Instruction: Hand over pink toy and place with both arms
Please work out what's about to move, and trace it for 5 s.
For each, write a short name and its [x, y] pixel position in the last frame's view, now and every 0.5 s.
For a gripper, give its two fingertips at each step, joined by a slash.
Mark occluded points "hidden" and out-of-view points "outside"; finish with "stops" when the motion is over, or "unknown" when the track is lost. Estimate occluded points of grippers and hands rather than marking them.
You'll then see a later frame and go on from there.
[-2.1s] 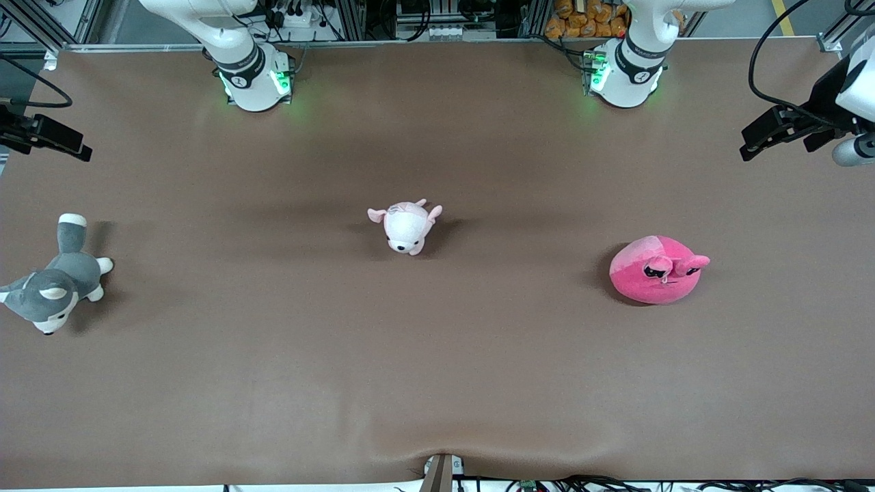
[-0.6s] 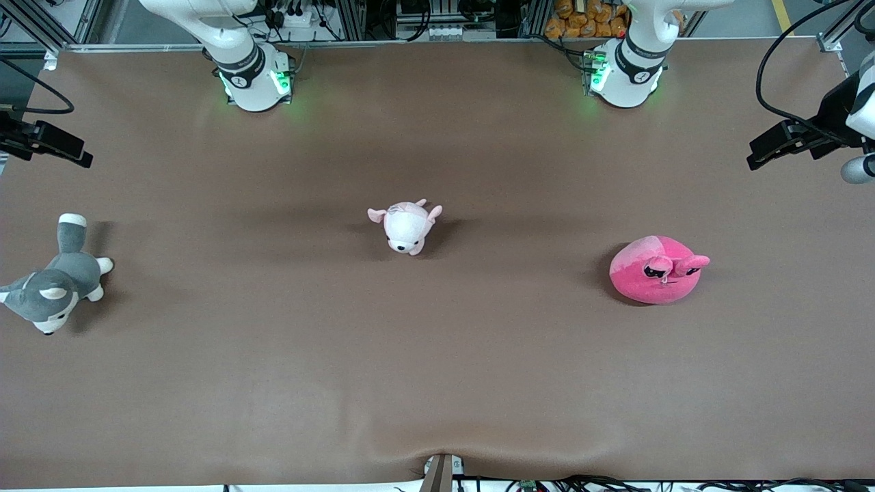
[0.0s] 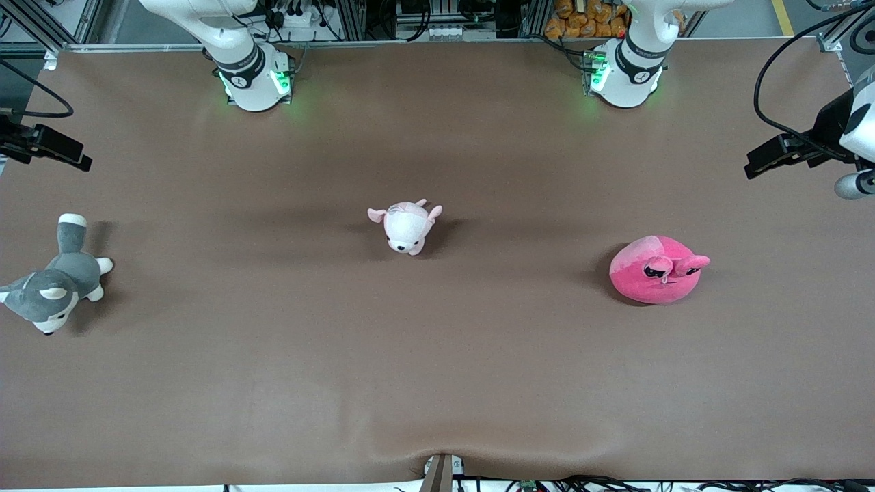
robot's left gripper: [752, 176]/[809, 164] [751, 178]/[808, 165] [748, 178]/[805, 165] [748, 183]/[804, 170] [750, 189]/[802, 169] [773, 203]/[809, 165] [750, 236]/[760, 190] [730, 260]/[734, 214] [719, 272]/[722, 228] [704, 282]/[705, 240] [698, 279]/[699, 243]
robot's right gripper: [37, 161]/[91, 167] [37, 161]/[91, 167] [37, 161]/[91, 167] [37, 161]/[91, 167] [38, 161]/[92, 168] [37, 163]/[91, 170] [37, 167]/[91, 173] [41, 173]/[94, 179] [43, 175]/[96, 181] [52, 186]/[105, 191] [60, 187]/[112, 192]

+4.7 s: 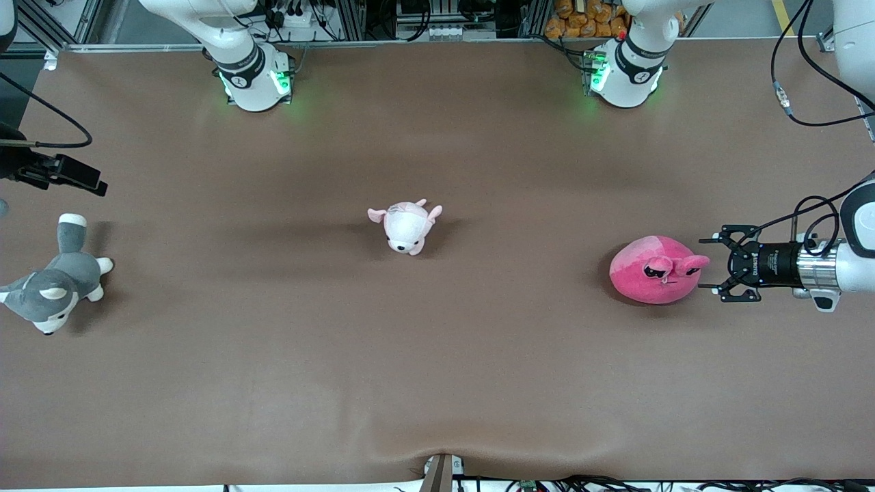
bright pink round plush toy: [656, 269] [656, 269] [656, 269] [655, 269] [654, 269] [657, 282] [645, 284] [599, 283] [526, 273] [453, 252] [405, 241]
robot's left gripper: [701, 281]/[702, 240] [696, 278]/[697, 243] [695, 274]/[695, 248] [695, 270]/[695, 252] [692, 264]/[692, 259] [695, 271]/[695, 267] [686, 270]/[686, 266] [639, 259]/[639, 254] [562, 260]/[561, 254] [459, 222]/[458, 216] [409, 207]/[408, 201]
robot's right gripper: [54, 186]/[106, 192] [61, 187]/[114, 192] [60, 188]/[112, 192] [60, 188]/[113, 192] [61, 188]/[114, 192] [65, 189]/[118, 193] [68, 190]/[120, 194] [69, 191]/[122, 194] [85, 196]/[135, 197] [114, 206]/[157, 212] [154, 225]/[196, 229]

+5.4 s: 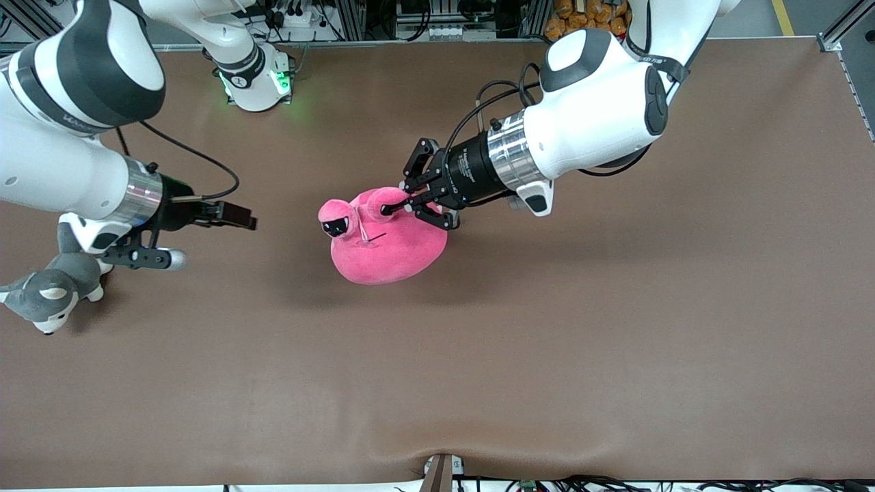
bright pink round plush toy: [386, 236] [375, 230] [368, 226] [369, 227] [368, 228] [356, 234] [336, 245] [316, 255] [269, 252] [228, 253] [220, 256]
robot's left gripper: [391, 204]/[390, 198] [386, 206]/[384, 200] [375, 200]/[373, 195] [376, 202]/[374, 197] [376, 202]/[374, 196] [376, 200]/[374, 195] [376, 200]/[374, 194] [406, 229]/[391, 188] [466, 245]/[453, 193] [520, 235]/[522, 184] [532, 239]/[550, 195]
robot's right gripper: [214, 222]/[255, 224] [263, 210]/[291, 210] [309, 216]/[340, 192] [310, 234]/[336, 192] [320, 247]/[346, 199] [325, 244]/[345, 205] [332, 232]/[338, 222] [302, 239]/[306, 233] [244, 246]/[248, 240] [199, 250]/[202, 246] [193, 256]/[194, 253]

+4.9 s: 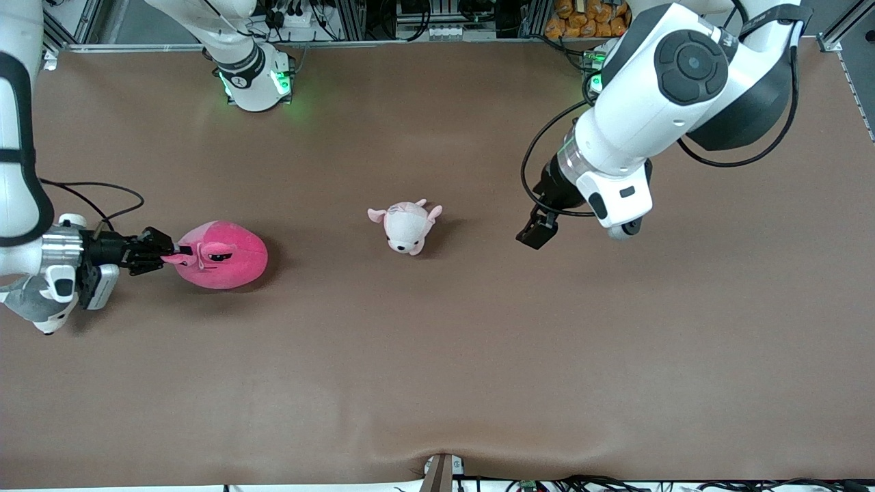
robot's left gripper: [526, 238]/[541, 193] [578, 246]/[608, 210] [625, 244]/[664, 216] [677, 241]/[724, 218] [697, 238]/[747, 218] [732, 215]/[789, 201] [748, 195]/[805, 183] [750, 163]/[807, 152] [755, 163]/[814, 156] [765, 162]/[827, 155] [764, 156]/[825, 150]
robot's right gripper: [191, 255]/[193, 251] [181, 261]/[182, 258] [162, 278]/[171, 258] [140, 277]/[162, 247] [115, 245]/[156, 220] [91, 208]/[141, 195] [69, 170]/[121, 170] [57, 166]/[111, 171] [50, 167]/[104, 173] stops

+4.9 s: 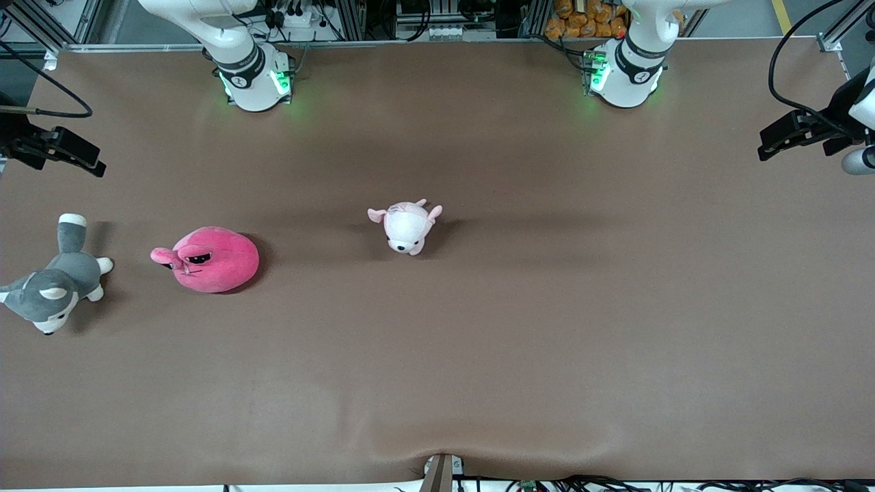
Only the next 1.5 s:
robot's left gripper: [765, 159]/[826, 152] [774, 154]/[836, 146] stops

